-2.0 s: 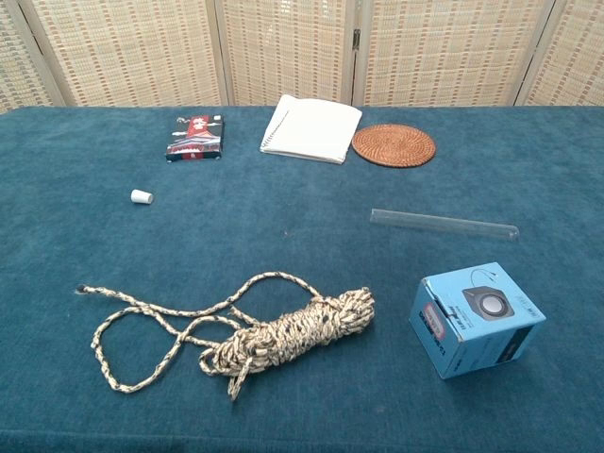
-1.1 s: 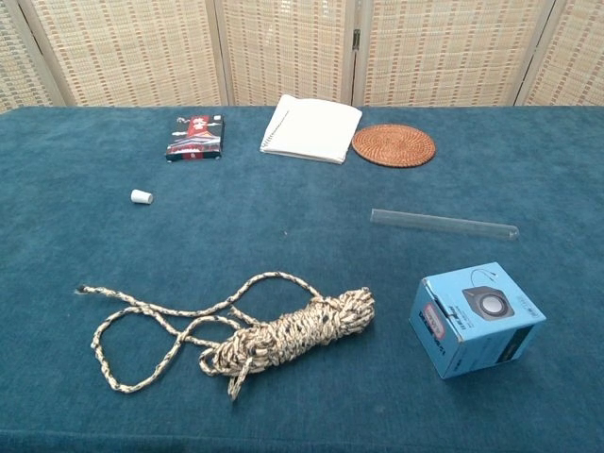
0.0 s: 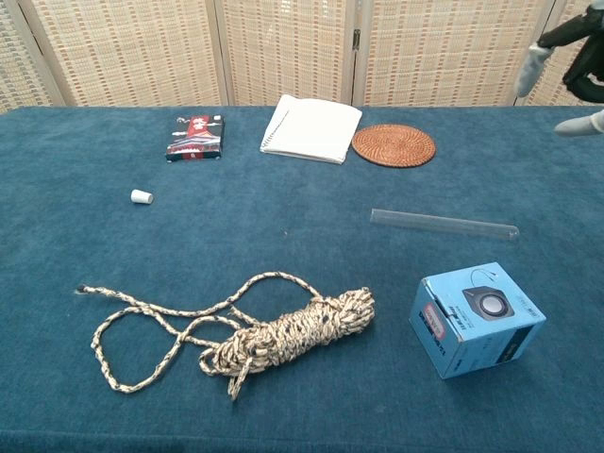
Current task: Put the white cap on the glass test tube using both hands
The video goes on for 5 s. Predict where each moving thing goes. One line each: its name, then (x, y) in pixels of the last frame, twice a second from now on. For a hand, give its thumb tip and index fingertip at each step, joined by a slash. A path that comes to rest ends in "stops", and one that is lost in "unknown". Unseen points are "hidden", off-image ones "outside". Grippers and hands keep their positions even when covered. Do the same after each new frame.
glass test tube: (444, 224) (444, 224) (444, 224) (444, 224) (444, 224) (443, 223) (442, 210) (478, 159) (561, 111) (588, 117) (599, 119)
left robot hand: outside outside outside outside outside outside outside outside (18, 136)/(59, 99) (78, 182)/(106, 169) (94, 200)/(116, 189)
right robot hand: (557, 129)/(521, 93) (483, 175)/(457, 144) (450, 211)/(434, 190) (442, 224)/(432, 207) (441, 230)/(433, 215) (440, 230)/(433, 217) (441, 217)/(434, 203) (480, 169)/(472, 155) (571, 123)/(559, 107) (602, 133)/(593, 115) (602, 136)/(602, 117)

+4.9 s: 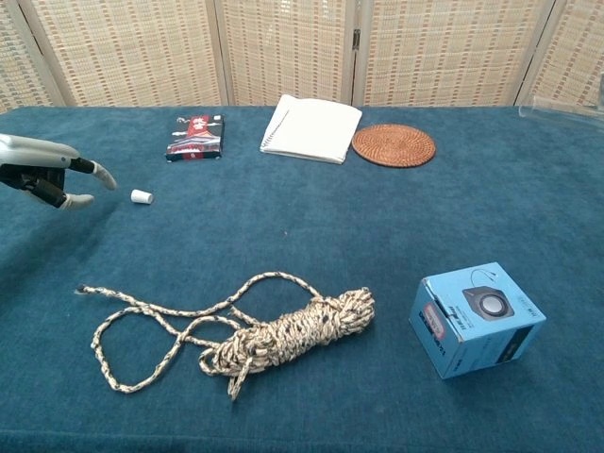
white cap: (142, 197) (143, 197) (149, 196) (154, 196) (155, 196) (155, 196) (155, 196) (155, 196) (155, 196) (155, 195) (157, 169)
left robot hand: (92, 198)/(114, 187) (105, 205)/(126, 193) (119, 201)/(140, 188) (127, 195)/(152, 177) (118, 174)/(155, 135) (127, 186)/(150, 157) (145, 193)/(160, 175) (152, 196)/(162, 183) (153, 198)/(161, 188) (154, 197)/(162, 189) (156, 170)/(163, 163)

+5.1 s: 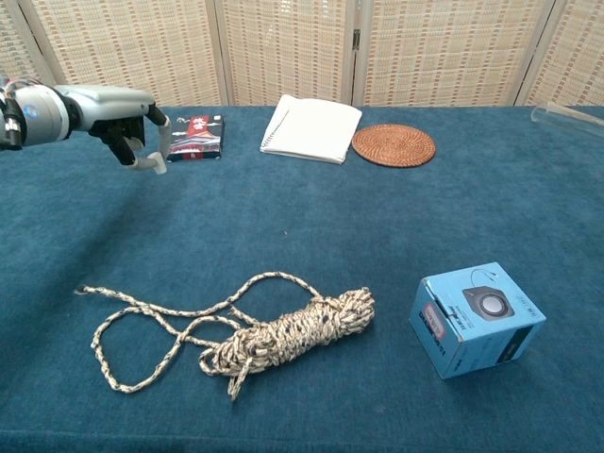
glass test tube: (599, 129) (471, 147) (370, 138) (309, 127) (300, 127) (298, 126) (300, 126) (301, 126) (299, 127) (299, 129) (322, 141)
white cap: (158, 162) (147, 94) (184, 43) (221, 20) (245, 21) (254, 29) (256, 31) (257, 34) (257, 41) (257, 47) (251, 109)
left robot hand: (156, 163)/(163, 157) (142, 93)/(153, 86) (177, 40)/(190, 32) (214, 18)/(227, 8) (239, 19)/(253, 8) (247, 29)/(260, 17) (251, 30)/(263, 20) (249, 33)/(262, 22) (251, 41)/(264, 29) (253, 46)/(266, 36) (228, 62)/(239, 7)
right robot hand: outside (477, 159)/(468, 142) (375, 151)/(371, 136) (312, 143)/(312, 129) (303, 142)/(303, 129) (302, 139)/(301, 126) (303, 141)/(303, 128) (305, 139)/(304, 126) (301, 138)/(301, 125) (300, 138)/(300, 125) (325, 148)/(322, 134)

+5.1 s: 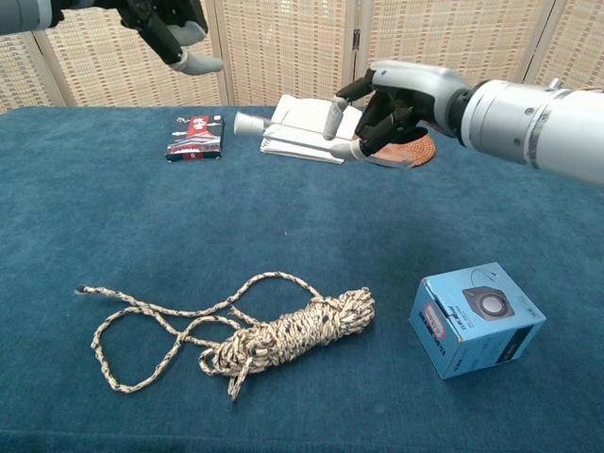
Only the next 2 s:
glass test tube: (327, 143) (380, 173) (362, 203) (359, 218) (360, 232)
white cap: (249, 125) (300, 178) (288, 205) (287, 218) (288, 230)
left robot hand: (222, 65)/(232, 0) (145, 78)/(178, 0) (123, 90)/(157, 10) (109, 97)/(144, 19) (86, 102)/(118, 26)
right robot hand: (331, 150)/(327, 137) (376, 176)/(373, 165) (356, 207)/(355, 196) (355, 218)/(352, 200) (366, 216)/(355, 175)

